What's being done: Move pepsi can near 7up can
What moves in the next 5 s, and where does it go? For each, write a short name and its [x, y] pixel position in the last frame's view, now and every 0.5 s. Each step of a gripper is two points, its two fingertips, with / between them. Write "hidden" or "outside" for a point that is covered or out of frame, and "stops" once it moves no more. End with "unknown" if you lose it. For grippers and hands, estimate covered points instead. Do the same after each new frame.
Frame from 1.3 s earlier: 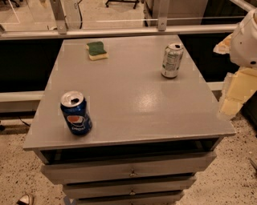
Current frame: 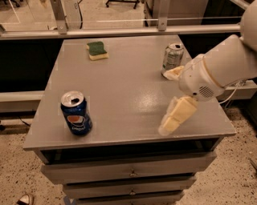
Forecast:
blue pepsi can: [76, 113] [76, 113] [76, 113] [76, 113] [75, 114] [75, 114] [87, 110] [120, 94] [132, 88] [141, 84] [168, 70]
robot gripper: [162, 131]/[164, 74] [131, 133]/[139, 80] [105, 133]/[116, 82] [86, 139]/[100, 86] [69, 134]/[84, 93] [59, 126]/[71, 100] [71, 117]/[80, 96] [107, 101]/[115, 82] [121, 95]/[127, 76] [129, 90]/[137, 71] [155, 76]/[166, 57]

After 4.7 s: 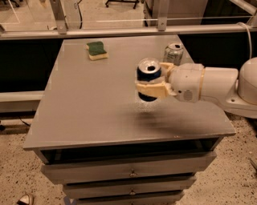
blue pepsi can: [149, 80] [176, 67] [199, 60] [204, 60] [202, 60] [197, 62] [192, 63] [190, 64] [187, 64] stops
robot gripper: [136, 85]/[145, 67] [163, 73]/[174, 55] [186, 64]/[198, 49] [190, 61]/[202, 50] [189, 61]/[200, 51] [185, 62]/[196, 53] [182, 63]/[192, 54] [178, 68]/[193, 53] [174, 73]/[194, 52] [185, 76]/[211, 48] [202, 78]/[230, 37]

